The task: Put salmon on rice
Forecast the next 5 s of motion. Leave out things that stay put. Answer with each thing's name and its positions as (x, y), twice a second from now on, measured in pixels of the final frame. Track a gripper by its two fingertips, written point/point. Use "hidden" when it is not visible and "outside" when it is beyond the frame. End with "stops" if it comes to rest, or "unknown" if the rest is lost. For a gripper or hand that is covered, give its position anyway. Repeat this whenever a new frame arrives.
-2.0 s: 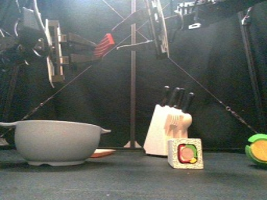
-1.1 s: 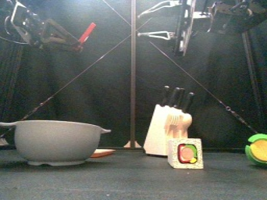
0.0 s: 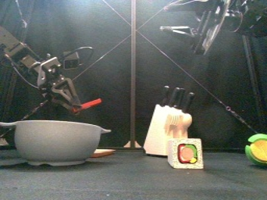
red-orange toy salmon slice: (87, 106) (93, 98) (99, 91) (103, 86) (110, 76) (114, 70) (118, 58) (119, 50) (119, 45) (106, 56) (86, 69)
robot's left gripper: (78, 109)/(80, 102) (82, 106)/(83, 96) (91, 94)/(93, 88) (95, 90)/(97, 83) (100, 83)/(103, 76) (105, 76)/(106, 70) (112, 55)/(111, 55) (113, 44)/(113, 46) (115, 33)/(113, 39) (102, 52)/(102, 56) (73, 66)/(75, 65)
robot's right gripper: outside/(168, 26) outside/(168, 27) outside/(168, 27) outside/(168, 28) outside/(168, 28) outside/(168, 28) (176, 0)/(168, 29) (175, 1)/(168, 30) (175, 2)/(168, 31) stops

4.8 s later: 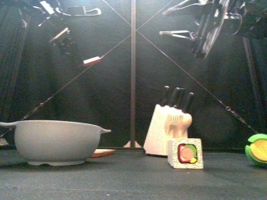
red-orange toy salmon slice: (91, 61) (78, 81) (73, 101) (75, 113) hidden hidden hidden hidden hidden hidden hidden
robot's left gripper: (81, 60)/(84, 62) (65, 87)/(66, 84) (62, 105)/(63, 101) (68, 117)/(71, 115) (73, 130)/(77, 129) (74, 133)/(77, 133) (73, 135)/(75, 135) (73, 136)/(75, 136) stops

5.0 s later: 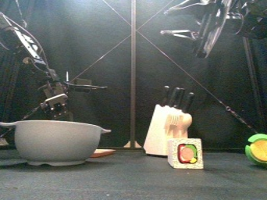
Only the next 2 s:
robot's left gripper: (74, 137)/(75, 138) (73, 138)/(75, 138) (74, 135)/(76, 135) (78, 125)/(80, 124) (83, 133)/(85, 133)

